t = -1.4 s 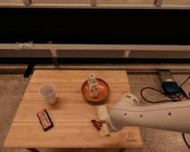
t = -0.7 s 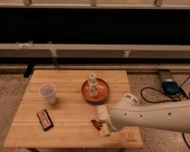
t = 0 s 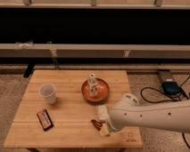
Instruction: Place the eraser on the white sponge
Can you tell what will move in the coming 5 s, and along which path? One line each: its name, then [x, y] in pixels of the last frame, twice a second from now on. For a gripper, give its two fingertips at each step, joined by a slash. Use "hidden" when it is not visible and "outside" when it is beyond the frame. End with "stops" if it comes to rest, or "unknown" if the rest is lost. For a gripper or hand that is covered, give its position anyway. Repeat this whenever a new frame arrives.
robot gripper: [104, 136]/[118, 122] [103, 136]/[117, 122] [102, 136]/[117, 122] [88, 137]/[101, 122] [65, 138]/[76, 120] [42, 139]/[51, 119] [35, 140]/[48, 117] [31, 140]/[46, 116] [33, 137]/[48, 115] [35, 136]/[49, 115] [43, 140]/[55, 118]

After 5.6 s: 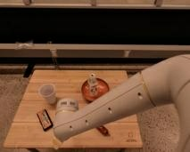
robot gripper: [56, 149]/[68, 127] [55, 149]/[68, 129] [47, 148]/[58, 127] [40, 145]/[51, 123] [38, 145]/[50, 122] [35, 144]/[48, 120] [35, 144]/[48, 120] [35, 143]/[48, 119] [35, 139]/[48, 115] [37, 135]/[49, 113] [39, 133]/[51, 113]

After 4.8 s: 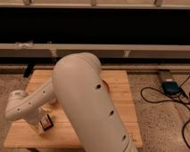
black eraser with printed label: [45, 120] [45, 120] [44, 121] [49, 120] [56, 118] [72, 110] [83, 106] [91, 107] [97, 108] [100, 109] [101, 111]
robot gripper: [39, 134]/[51, 113] [40, 133]/[52, 114] [42, 128]/[49, 119] [47, 127]/[53, 118] [54, 125]/[61, 115] [70, 117]/[77, 108] [81, 114]/[87, 104] [90, 113]/[96, 105] [95, 113]/[102, 106] [97, 114]/[104, 107] [98, 116]/[106, 108]

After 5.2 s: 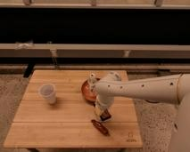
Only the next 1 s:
black eraser with printed label: [102, 111] [103, 114] [104, 116]
white sponge: [103, 114] [101, 116] [100, 117]
robot gripper: [98, 117]/[107, 108] [92, 117]/[109, 106] [92, 117]/[108, 106]

